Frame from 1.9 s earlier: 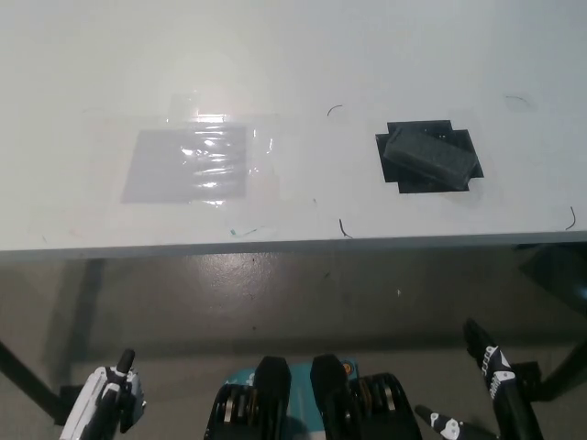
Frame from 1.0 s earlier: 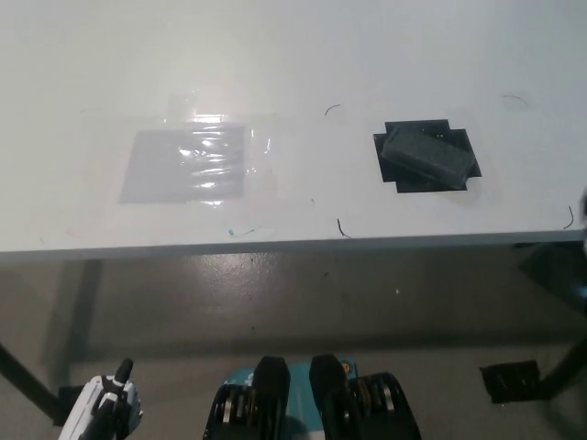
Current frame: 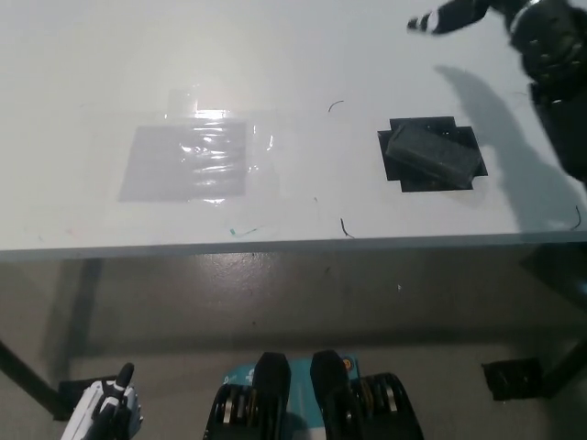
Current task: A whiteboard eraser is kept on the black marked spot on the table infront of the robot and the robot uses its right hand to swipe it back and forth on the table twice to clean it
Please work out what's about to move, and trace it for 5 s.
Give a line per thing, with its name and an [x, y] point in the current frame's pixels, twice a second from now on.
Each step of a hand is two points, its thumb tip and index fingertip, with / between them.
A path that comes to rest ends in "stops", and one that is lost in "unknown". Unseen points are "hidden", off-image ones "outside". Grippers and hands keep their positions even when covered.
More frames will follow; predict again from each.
dark grey whiteboard eraser: [431, 158] [431, 158] [431, 158] [430, 155] [430, 145] [429, 131] [417, 133] [356, 154] [267, 179] [220, 195] [269, 187]
left robot hand: [128, 367]/[138, 410] [124, 371]/[135, 414] [126, 376]/[137, 418] [137, 377]/[142, 421] [146, 373]/[143, 414] [152, 368]/[144, 405] [153, 365]/[141, 402] [156, 372]/[142, 407] stops
right robot hand: [410, 25]/[440, 0] [425, 122]/[422, 49] [436, 170]/[437, 101] [427, 182]/[432, 118] [427, 168]/[436, 118] [422, 152]/[435, 109] [409, 153]/[422, 110] [349, 175]/[362, 131] [262, 200]/[273, 156] [217, 216]/[225, 171] [266, 209]/[271, 165]

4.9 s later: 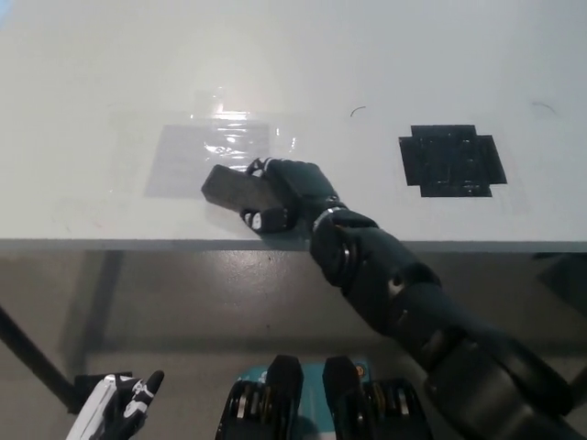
dark grey whiteboard eraser: [247, 193] [360, 162] hidden hidden [574, 152] [525, 145] [462, 140] [382, 146] [375, 153] [394, 148] [412, 141]
right robot hand: [244, 214]/[249, 170] [354, 189]/[358, 142] outside outside outside [516, 168]/[545, 117] [454, 166]/[478, 114] [378, 170]/[393, 125] [365, 175]/[390, 115] [423, 137]/[465, 63] [477, 104]/[534, 20]

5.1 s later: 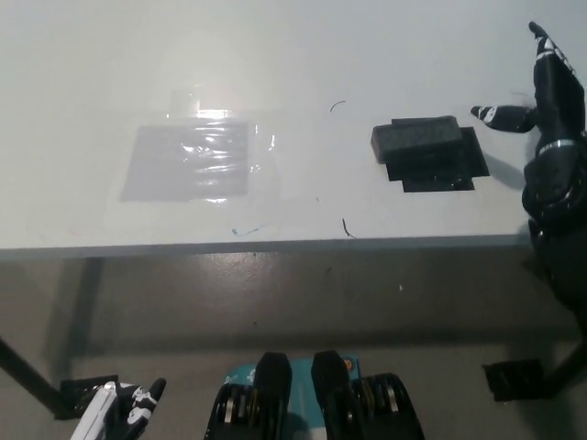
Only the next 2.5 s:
left robot hand: [161, 381]/[146, 417] [160, 381]/[146, 417] [160, 384]/[150, 413] [160, 384]/[180, 393] [182, 382]/[181, 365] [170, 379]/[195, 385]
right robot hand: [473, 110]/[532, 25] [459, 247]/[514, 161] [436, 438]/[465, 344] [440, 438]/[449, 368] [468, 390]/[460, 351] [468, 386]/[460, 347]

